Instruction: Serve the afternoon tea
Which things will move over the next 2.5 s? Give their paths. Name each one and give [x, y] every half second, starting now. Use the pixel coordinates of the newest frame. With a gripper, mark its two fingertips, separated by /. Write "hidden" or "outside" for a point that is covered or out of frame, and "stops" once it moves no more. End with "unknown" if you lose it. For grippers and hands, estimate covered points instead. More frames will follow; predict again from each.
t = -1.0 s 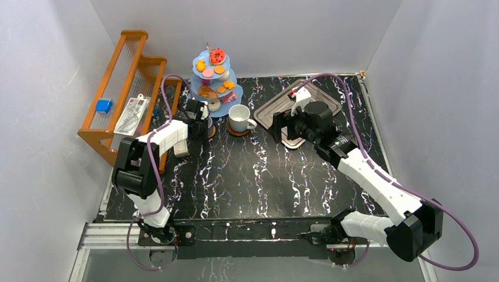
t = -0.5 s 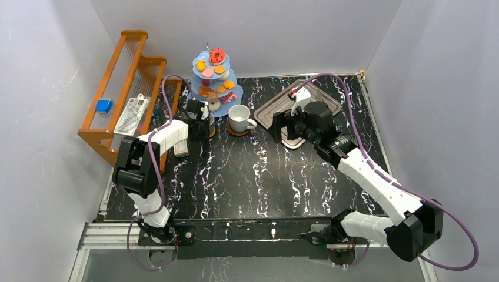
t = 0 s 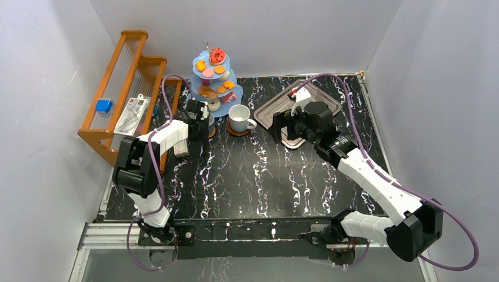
robot's left gripper: [200, 140]/[204, 140] [199, 141]/[202, 141] [195, 136]/[201, 136] [187, 116]/[207, 116] [190, 119]/[210, 118] [190, 125]/[210, 122]
robot's right gripper: [269, 129]/[289, 121] [269, 129]/[289, 121] [269, 130]/[289, 122] [277, 125]/[299, 120] [284, 119]/[308, 116] [280, 128]/[302, 125]

